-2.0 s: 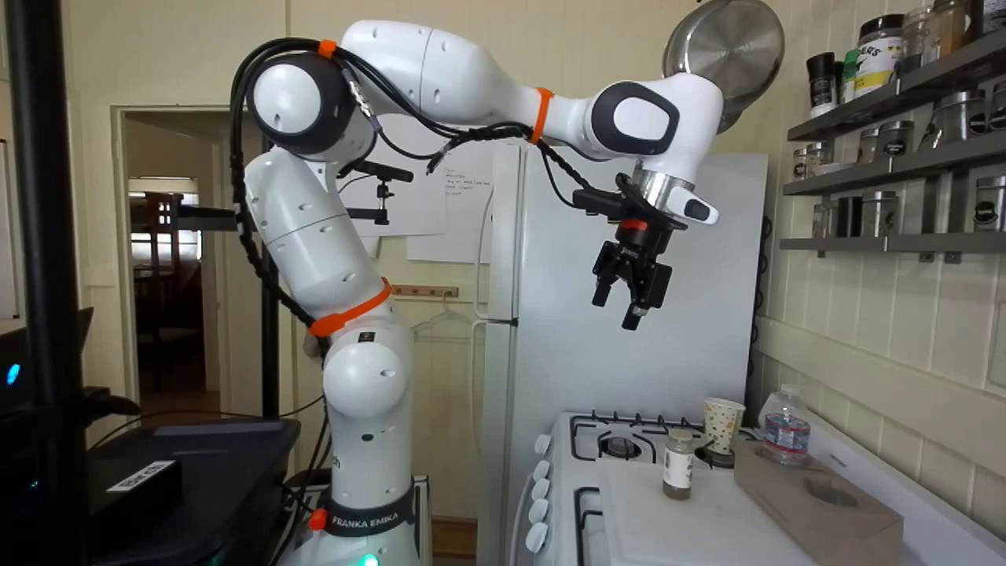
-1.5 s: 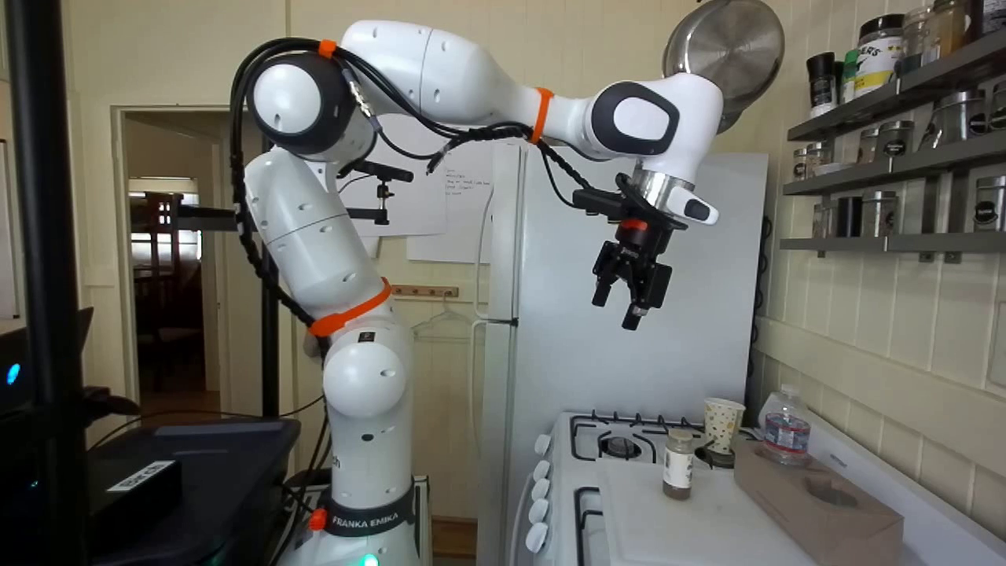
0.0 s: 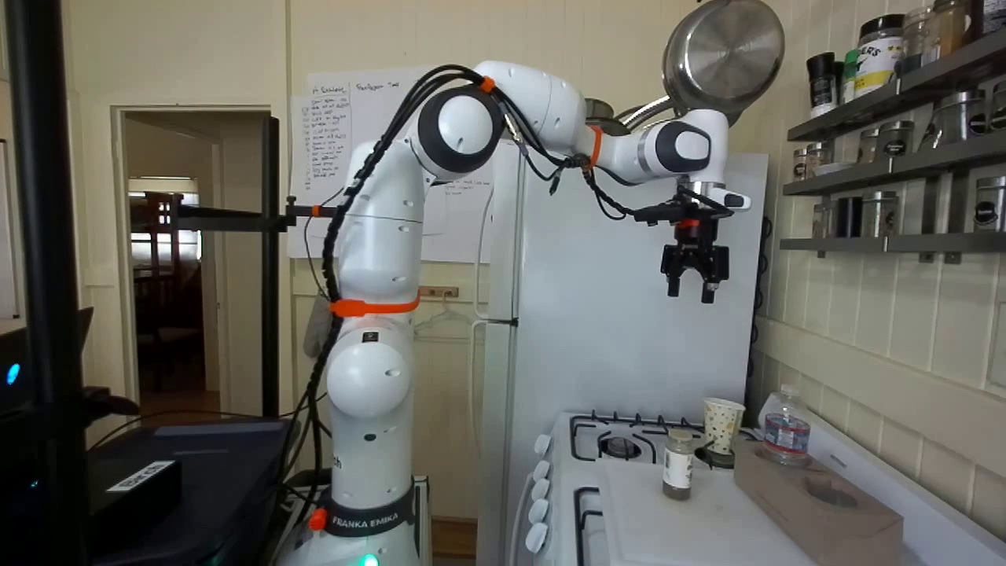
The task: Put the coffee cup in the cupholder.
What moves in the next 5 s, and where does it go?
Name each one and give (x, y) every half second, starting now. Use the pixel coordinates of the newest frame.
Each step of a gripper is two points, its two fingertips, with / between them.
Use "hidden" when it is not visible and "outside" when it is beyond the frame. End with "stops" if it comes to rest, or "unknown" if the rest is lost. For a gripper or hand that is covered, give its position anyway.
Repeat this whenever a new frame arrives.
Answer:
speckled paper coffee cup: (722, 424) (722, 424) (722, 424) (722, 424) (722, 424) (722, 425) (722, 424) (725, 411) (728, 374) (720, 369) (713, 365)
gripper: (708, 303)/(675, 298) (700, 321)/(677, 307) (712, 362)/(702, 347) (714, 373)/(709, 359) (719, 396)/(720, 383) (718, 416)/(720, 408) (718, 415)/(719, 413) (723, 394)/(723, 394) (726, 359)/(726, 359) (721, 356)/(721, 356) (720, 353)/(720, 352)

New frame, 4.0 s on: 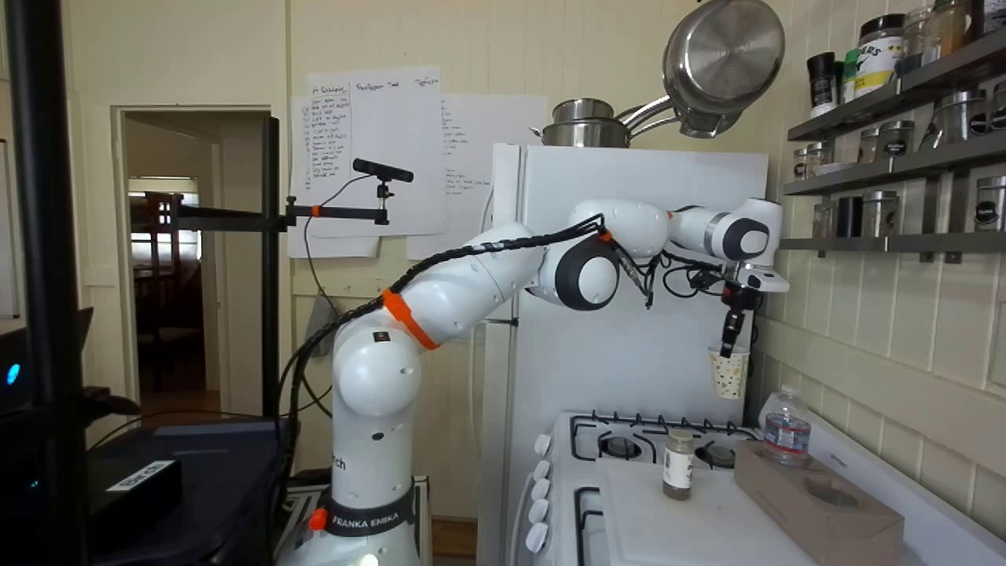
speckled paper coffee cup: (728, 374) (720, 369) (713, 365) (707, 360) (722, 355) (741, 354) (757, 358) (761, 356) (765, 358) (766, 367) (796, 394)
gripper: (726, 359)/(726, 359) (721, 356)/(721, 356) (720, 353)/(720, 352) (709, 347)/(708, 346) (720, 343)/(721, 342) (729, 340)/(729, 339) (734, 355)/(735, 354) (726, 350)/(727, 349) (724, 355)/(725, 354) (719, 356)/(720, 355) (746, 400)/(747, 399)

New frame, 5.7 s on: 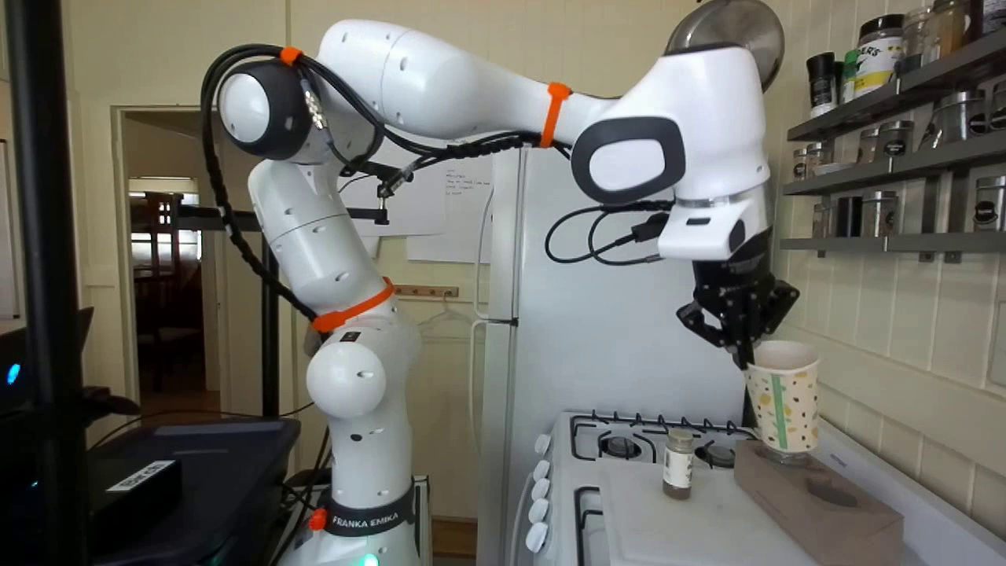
speckled paper coffee cup: (783, 396) (790, 386) (828, 347) (811, 389) (820, 412) (828, 440) (834, 452) (832, 464) (825, 474) stops
gripper: (742, 370)/(744, 369) (750, 358)/(752, 358) (796, 324)/(798, 323) (791, 364)/(792, 363) (798, 387)/(800, 387) (804, 412)/(805, 412) (810, 424)/(812, 424) (809, 427)/(811, 427) (796, 452)/(798, 452) (786, 443)/(820, 448) (763, 390)/(814, 387)

